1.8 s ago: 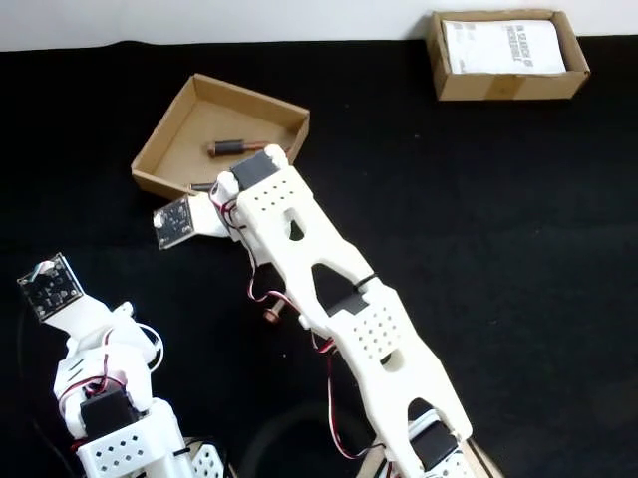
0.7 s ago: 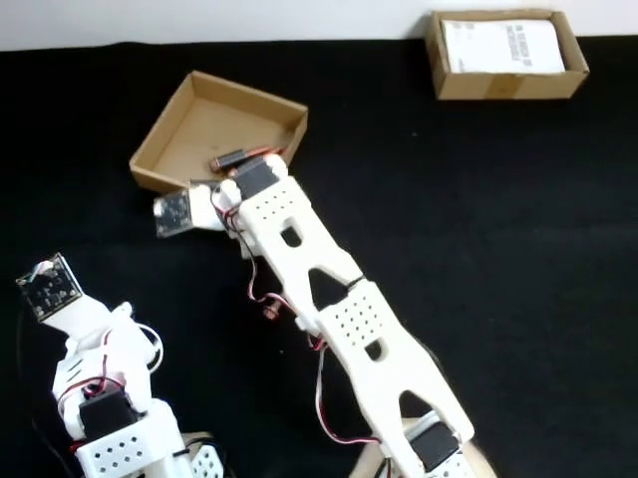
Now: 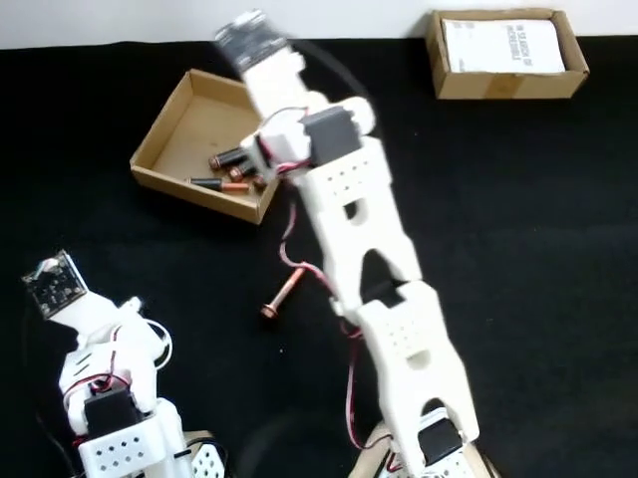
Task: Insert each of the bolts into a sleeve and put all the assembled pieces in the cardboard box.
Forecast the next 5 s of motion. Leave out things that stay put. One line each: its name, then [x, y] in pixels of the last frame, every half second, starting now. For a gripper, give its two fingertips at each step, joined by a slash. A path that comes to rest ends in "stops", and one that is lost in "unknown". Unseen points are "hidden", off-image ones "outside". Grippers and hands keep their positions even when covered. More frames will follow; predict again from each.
copper bolt: [284, 291] [284, 291] [284, 291] [285, 288] [286, 286] [273, 271] [261, 257] [253, 248] stops
left gripper: [132, 310]/[140, 303] [179, 301]/[194, 298] [254, 293]/[277, 295] [265, 293]/[287, 299] [276, 293]/[296, 303] [259, 271]/[280, 277] [242, 250]/[263, 252] [230, 243]/[252, 239] [228, 255]/[248, 241] [229, 257]/[246, 239] [243, 242]/[255, 236]
right gripper: [273, 177]/[287, 170] [306, 236]/[321, 230] [428, 286]/[443, 289] [430, 297]/[445, 301] [433, 308]/[448, 313] [432, 305]/[447, 310] [431, 303]/[447, 308] [431, 302]/[447, 307] [431, 302]/[447, 307] [431, 302]/[447, 307] [424, 302]/[440, 306]

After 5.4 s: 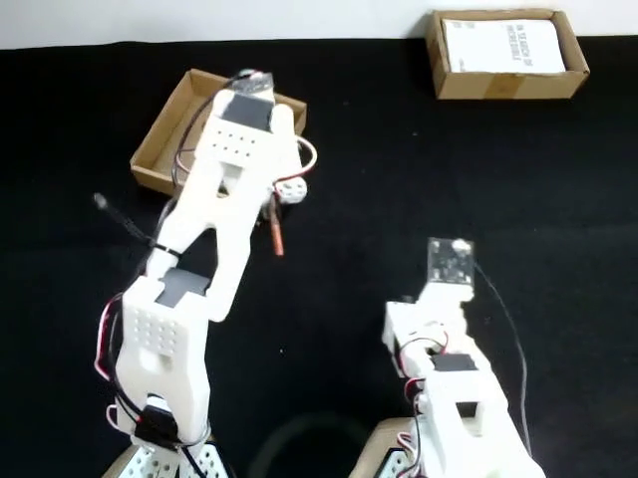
copper bolt: [275, 219] [300, 213] [325, 208] [346, 201] [350, 185] [349, 190] [348, 192] [346, 192] [339, 194] [342, 202] [346, 204]
black sleeve: [408, 304] [390, 287] [373, 270] [359, 255] stops
left gripper: [269, 212]/[281, 210] [293, 206]/[306, 206] [317, 200]/[332, 202] [337, 193]/[353, 198] [341, 174]/[359, 179] [340, 179]/[357, 182] [338, 182]/[355, 184] [335, 183]/[352, 183] [327, 183]/[345, 185] [329, 193]/[347, 194] [333, 195]/[351, 196]
right gripper: [400, 302]/[416, 302] [380, 282]/[396, 279] [361, 263]/[377, 256] [345, 246]/[362, 237] stops

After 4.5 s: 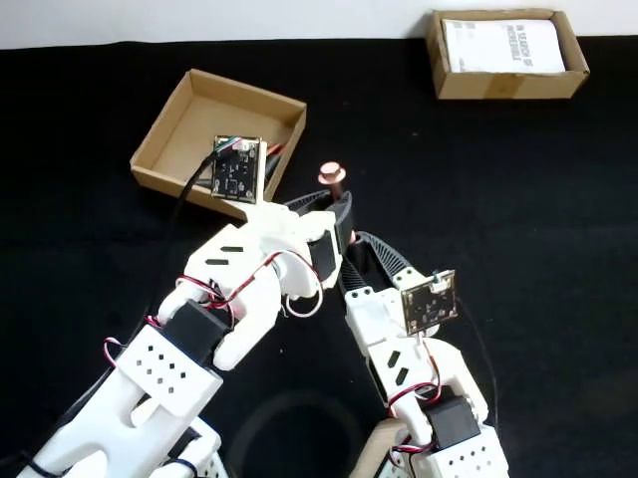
copper bolt: [342, 202] [346, 204] [350, 206] [353, 209] [351, 214] [350, 218] [361, 229] [373, 240] [385, 214] [385, 177] hidden
black sleeve: [358, 253] [359, 254] [361, 256] [362, 256] [360, 251] [359, 246] [366, 244] [373, 242] [385, 215] [385, 177] hidden
left gripper: [329, 193]/[347, 194] [333, 195]/[351, 196] [336, 197]/[355, 198] [339, 199]/[358, 200] [339, 205]/[357, 206] [339, 210]/[357, 212] [318, 238]/[349, 248] [297, 267]/[341, 284] [192, 252]/[212, 251] [108, 249]/[124, 244] [96, 270]/[112, 269]
right gripper: [344, 244]/[363, 235] [346, 246]/[365, 238] [347, 249]/[367, 240] [349, 250]/[369, 241] [347, 243]/[367, 234] [345, 237]/[366, 227] [350, 235]/[375, 225] [356, 232]/[384, 222] [364, 206]/[394, 199] [318, 163]/[345, 153] [245, 152]/[258, 138]

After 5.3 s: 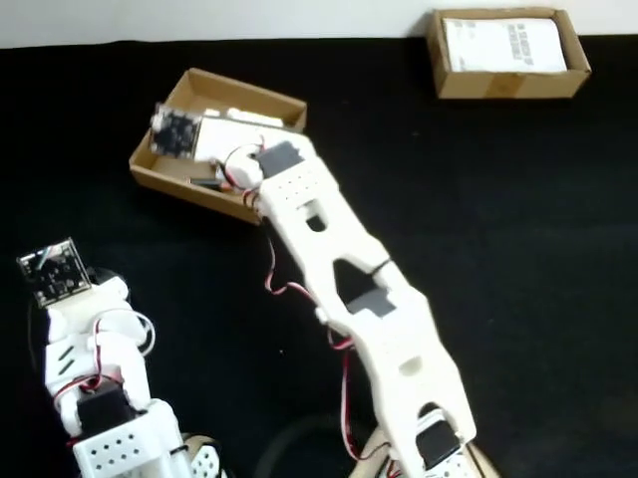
left gripper: [98, 273]/[114, 275] [103, 271]/[118, 272] [109, 269]/[123, 269] [138, 278]/[151, 278] [161, 292]/[173, 291] [173, 311]/[186, 310] [172, 324]/[184, 323] [168, 336]/[180, 336] stops
right gripper: [231, 158]/[234, 142] [223, 154]/[233, 134] [215, 150]/[231, 126] [215, 124]/[236, 107] [253, 168]/[276, 157] [349, 318]/[367, 312] [419, 304]/[432, 302] [415, 337]/[428, 336] [415, 342]/[428, 341] stops

